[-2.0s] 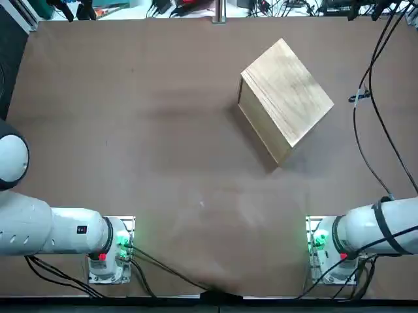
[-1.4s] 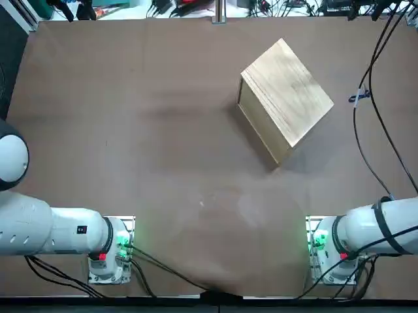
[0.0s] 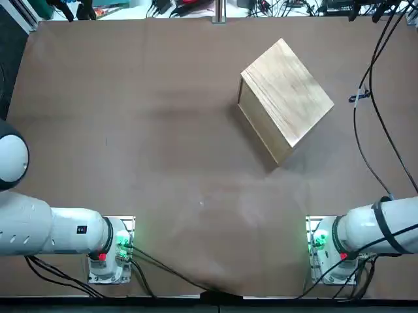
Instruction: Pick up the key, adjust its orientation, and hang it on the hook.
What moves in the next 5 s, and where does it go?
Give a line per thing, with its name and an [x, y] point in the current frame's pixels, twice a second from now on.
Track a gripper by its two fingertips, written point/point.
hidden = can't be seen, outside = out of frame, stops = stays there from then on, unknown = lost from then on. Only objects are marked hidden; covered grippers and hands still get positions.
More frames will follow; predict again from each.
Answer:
right gripper: [350, 20]/[375, 22] [361, 20]/[384, 31] [369, 27]/[386, 41] [375, 34]/[387, 52] [379, 43]/[386, 63] [366, 65]/[372, 83] [357, 79]/[361, 96] [353, 84]/[358, 101] [349, 89]/[355, 106] [349, 95]/[353, 104] [352, 99]/[353, 102]

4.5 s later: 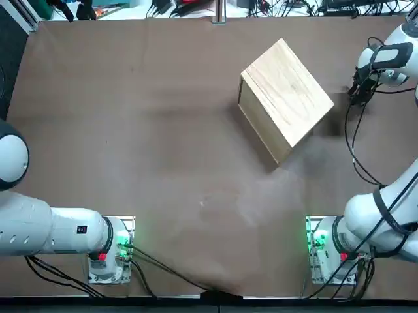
key with dark blue loop: [360, 96] [361, 95] [361, 84] [361, 72] [359, 63] [356, 57] [347, 51] [332, 47] [317, 45] [304, 46] [296, 48]
right gripper: [349, 95]/[353, 104] [352, 99]/[353, 102] [353, 89]/[355, 91] [355, 78]/[357, 81] [355, 69]/[357, 71] [352, 64]/[355, 66] [348, 61]/[351, 63] [337, 58]/[340, 60] [324, 54]/[327, 56] [311, 53]/[314, 55] [304, 54]/[306, 56]

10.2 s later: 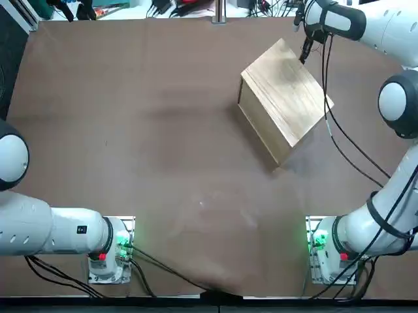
right gripper: [301, 63]/[303, 64] [301, 63]/[303, 64] [301, 61]/[303, 64] [301, 61]/[303, 64] [301, 57]/[304, 59] [310, 40]/[312, 42] [322, 22]/[325, 25] [335, 12]/[342, 16] [346, 10]/[358, 17] [350, 12]/[368, 15] [352, 15]/[374, 15]

